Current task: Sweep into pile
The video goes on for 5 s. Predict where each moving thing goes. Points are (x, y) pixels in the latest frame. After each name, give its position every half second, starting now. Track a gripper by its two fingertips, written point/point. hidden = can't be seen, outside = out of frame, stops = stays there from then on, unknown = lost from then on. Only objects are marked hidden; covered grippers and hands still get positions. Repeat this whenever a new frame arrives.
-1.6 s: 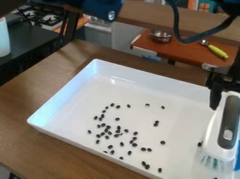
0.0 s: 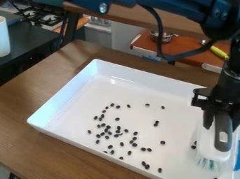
white scrub brush with gray handle: (215, 136) (184, 130) (148, 122) (139, 116) (148, 109) (158, 102) (178, 113) (207, 145) (217, 158) (205, 160) (166, 148)
black beans: (125, 135) (122, 134) (118, 133) (110, 132) (100, 131) (90, 129) (84, 129) (84, 129) (84, 129) (83, 128) (78, 127)
black robot gripper: (207, 129)/(233, 131) (175, 121)/(199, 124) (138, 112)/(159, 115) (128, 105)/(149, 108) (136, 99)/(157, 101) (143, 93)/(166, 93) (163, 104)/(187, 104) (196, 134)/(222, 137) (207, 147)/(234, 152) (195, 147)/(221, 151) (155, 134)/(179, 140)

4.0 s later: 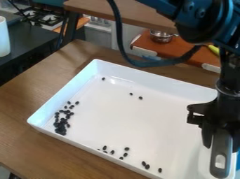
white scrub brush with gray handle: (217, 158) (205, 160) (166, 148) (128, 135) (89, 123) (125, 111) (161, 99) (200, 104) (227, 116) (233, 120) (229, 121)
black beans: (84, 129) (83, 128) (78, 127) (72, 125) (67, 124) (65, 125) (63, 127) stops
white rectangular tray: (149, 123) (149, 123) (149, 124) (149, 124) (149, 125) (148, 127) (147, 129) stops
black robot gripper: (207, 147)/(234, 152) (195, 147)/(221, 151) (155, 134)/(179, 140) (116, 122)/(136, 128) (76, 109)/(94, 116) (113, 98)/(133, 103) (150, 86)/(172, 89) (190, 91)/(213, 95) (219, 103)/(239, 108) (226, 108)/(239, 113) (222, 110)/(239, 114)

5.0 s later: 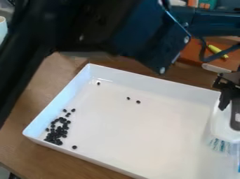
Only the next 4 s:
white scrub brush with gray handle: (229, 121) (196, 114) (162, 106) (136, 106) (116, 111) (95, 116) (77, 123) (121, 103) (181, 120)
black beans: (63, 128) (63, 128) (63, 128) (62, 128) (61, 128) (60, 128) (56, 131) stops
black robot gripper: (222, 110)/(239, 114) (187, 102)/(206, 105) (153, 94)/(173, 96) (126, 95)/(147, 95) (104, 101)/(125, 98) (83, 106)/(104, 101) (63, 112)/(86, 107) (105, 93)/(128, 87) (166, 108)/(193, 105)

